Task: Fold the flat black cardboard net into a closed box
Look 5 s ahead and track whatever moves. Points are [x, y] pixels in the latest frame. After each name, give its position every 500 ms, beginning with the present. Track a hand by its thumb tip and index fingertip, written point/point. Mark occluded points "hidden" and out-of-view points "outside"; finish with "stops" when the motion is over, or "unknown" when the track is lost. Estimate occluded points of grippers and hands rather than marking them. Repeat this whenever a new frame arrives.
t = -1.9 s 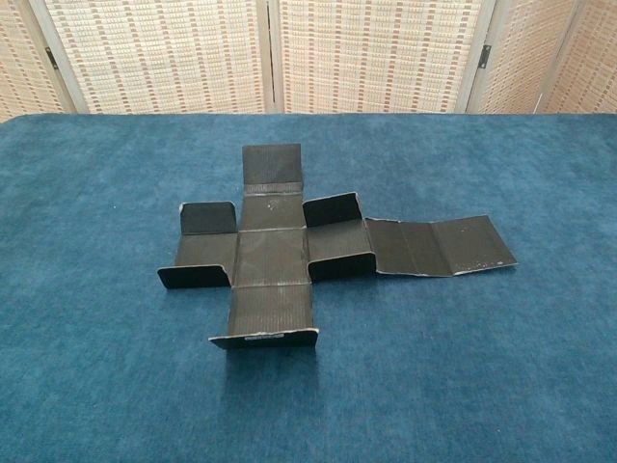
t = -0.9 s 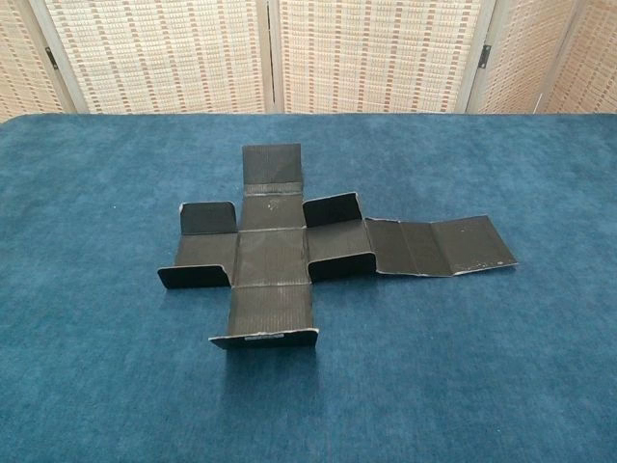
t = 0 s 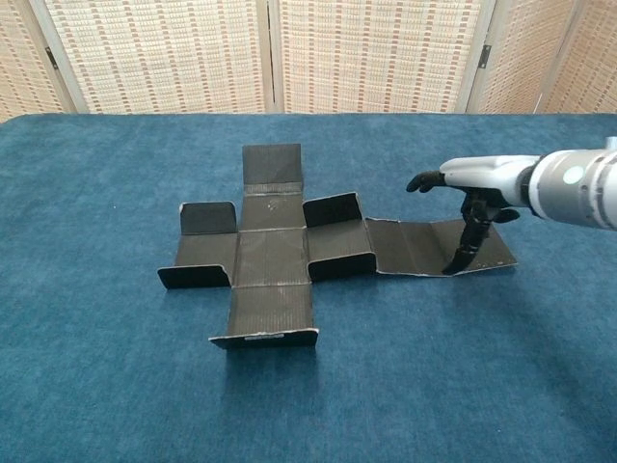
black cardboard box: [307, 249] [307, 249] [307, 249] [302, 250] [298, 248] [302, 244] [302, 243] [299, 246] [293, 246] [294, 248] [290, 253]
left robot hand: outside outside outside outside [0, 220]/[9, 134] [78, 235]/[109, 146] [128, 255]/[157, 164] [168, 266]/[197, 168] [207, 263]/[233, 156] [225, 273]/[252, 173] [232, 297]/[256, 204]
right robot hand: [444, 272]/[408, 189] [413, 282]/[384, 207] [396, 283]/[370, 213] [385, 281]/[363, 215] [388, 266]/[355, 194] [397, 263]/[361, 181] [390, 261]/[352, 179] [378, 258]/[335, 179] [360, 237]/[298, 169] [353, 220]/[264, 174] [346, 221]/[247, 187]

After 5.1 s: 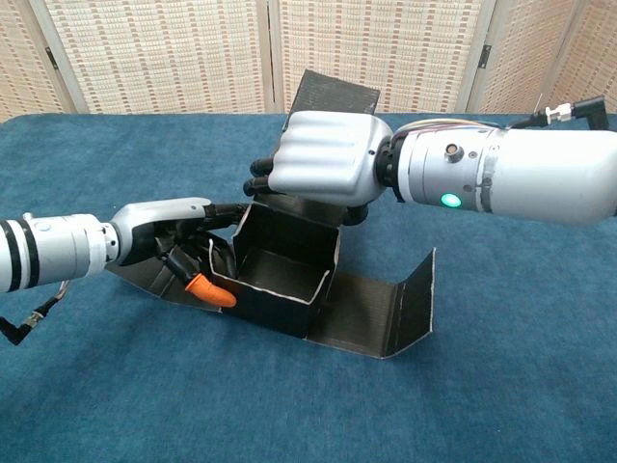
black cardboard box: [289, 254] [288, 254] [280, 262] [252, 209] [200, 127] [196, 94] [195, 114] [209, 157] [226, 214] [240, 253] [245, 262]
left robot hand: [233, 302]/[256, 210] [246, 302]/[258, 221] [242, 297]/[253, 224] [213, 237]/[223, 190] [171, 131]/[198, 145] [149, 77]/[198, 111] [143, 116]/[192, 137] [160, 193]/[191, 156] [186, 259]/[214, 182] [213, 305]/[237, 223] [220, 319]/[242, 234]
right robot hand: [344, 222]/[245, 189] [340, 221]/[242, 184] [365, 218]/[257, 162] [429, 152]/[352, 49] [542, 68]/[550, 0] [368, 59]/[349, 0] [286, 50]/[235, 0] [280, 110]/[209, 0] [282, 202]/[179, 60] [298, 267]/[199, 172] [305, 286]/[209, 202]

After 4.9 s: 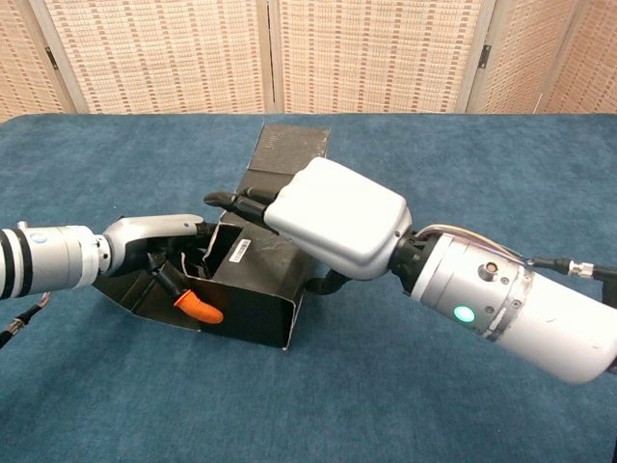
black cardboard box: [245, 261] [247, 263] [248, 267] [249, 272] [255, 277] [258, 274] [263, 272] [264, 272] [261, 271] [263, 271] [267, 266]
left robot hand: [221, 318]/[242, 233] [218, 324]/[244, 235] [217, 330]/[247, 238] [216, 332]/[247, 240] [219, 336]/[253, 242] [225, 329]/[255, 240] [230, 326]/[257, 240] [232, 325]/[257, 240] [229, 323]/[255, 239] [230, 321]/[254, 239] [228, 319]/[249, 239]
right robot hand: [304, 286]/[205, 200] [311, 287]/[222, 210] [306, 285]/[234, 232] [310, 287]/[248, 246] [314, 298]/[253, 256] [318, 303]/[255, 258] [335, 303]/[273, 257] [340, 317]/[278, 276] [331, 310]/[280, 276] [331, 311]/[281, 277] [335, 305]/[287, 273]

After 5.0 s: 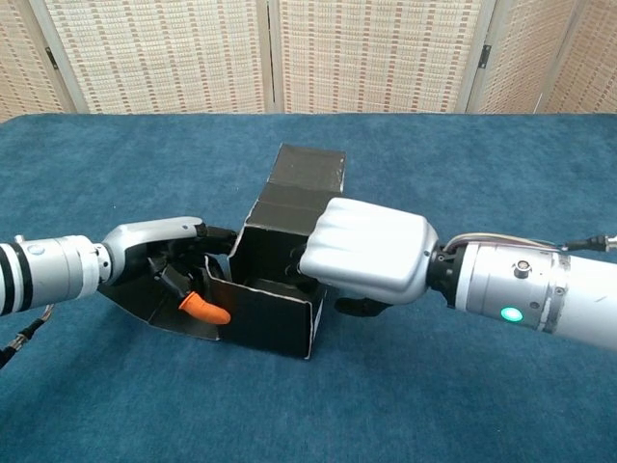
black cardboard box: [267, 266] [278, 266] [284, 266] [284, 266] [284, 266] [268, 232] [262, 153] [276, 113] [292, 154] [282, 190] [287, 225]
left robot hand: [228, 319]/[249, 239] [224, 304]/[251, 214] [204, 281]/[235, 180] [169, 261]/[204, 149] [154, 253]/[188, 141] [132, 218]/[161, 125] [149, 284]/[194, 215] [173, 287]/[223, 225] [163, 178]/[192, 113] [205, 192]/[244, 137] [228, 243]/[268, 199]
right robot hand: [335, 305]/[287, 273] [370, 283]/[288, 217] [402, 281]/[321, 181] [390, 333]/[364, 229] [344, 335]/[345, 238] [298, 290]/[316, 213] [286, 194]/[313, 147] [301, 146]/[330, 115] [322, 197]/[345, 151] [308, 240]/[326, 177] [307, 279]/[319, 208]

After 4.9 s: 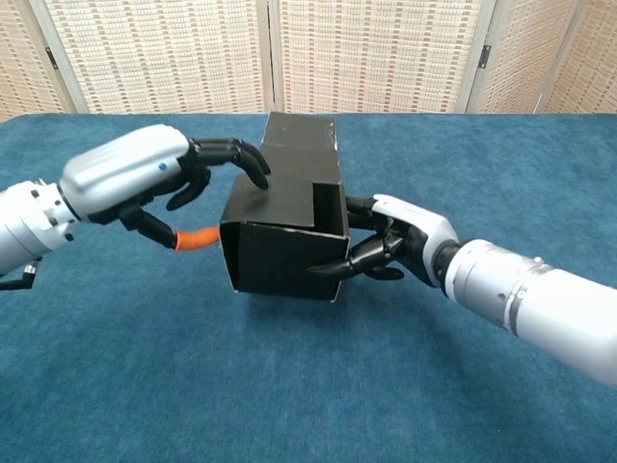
black cardboard box: [286, 220] [291, 246] [293, 249] [293, 254] [288, 258] [288, 247] [291, 222] [286, 230] stops
left robot hand: [226, 232]/[265, 186] [239, 283]/[280, 251] [232, 306]/[276, 264] [234, 311]/[272, 277] [239, 313]/[264, 280] [238, 288]/[279, 239] [208, 240]/[274, 163] [188, 234]/[240, 139] [180, 256]/[223, 160] [194, 285]/[230, 200] [223, 291]/[251, 208]
right robot hand: [307, 272]/[319, 203] [309, 307]/[316, 230] [310, 314]/[317, 234] [310, 322]/[316, 238] [306, 327]/[312, 241] [306, 314]/[312, 232] [304, 287]/[313, 210] [306, 303]/[318, 212] [334, 293]/[342, 190] [376, 226]/[382, 111] [404, 162]/[412, 40]

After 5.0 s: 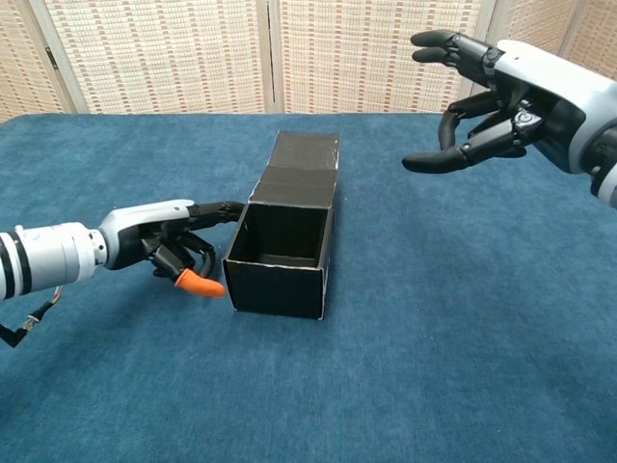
black cardboard box: [283, 233] [291, 233] [283, 217] [277, 199] [271, 191] [244, 222] [222, 244] [220, 250] [229, 253] [234, 246] [234, 249]
left robot hand: [223, 291]/[251, 208] [255, 286]/[270, 205] [254, 269]/[262, 197] [245, 256]/[254, 179] [235, 261]/[249, 176] [219, 270]/[229, 190] [195, 275]/[212, 199] [168, 284]/[201, 200] [115, 266]/[160, 176] [96, 251]/[143, 159] [67, 219]/[101, 118]
right robot hand: [404, 162]/[412, 40] [419, 171]/[428, 52] [431, 204]/[442, 115] [372, 197]/[392, 136] [288, 152]/[301, 100] [222, 168]/[235, 99] [208, 214]/[215, 124] [225, 240]/[217, 140] [247, 253]/[222, 150] [253, 266]/[230, 204] [276, 221]/[243, 134]

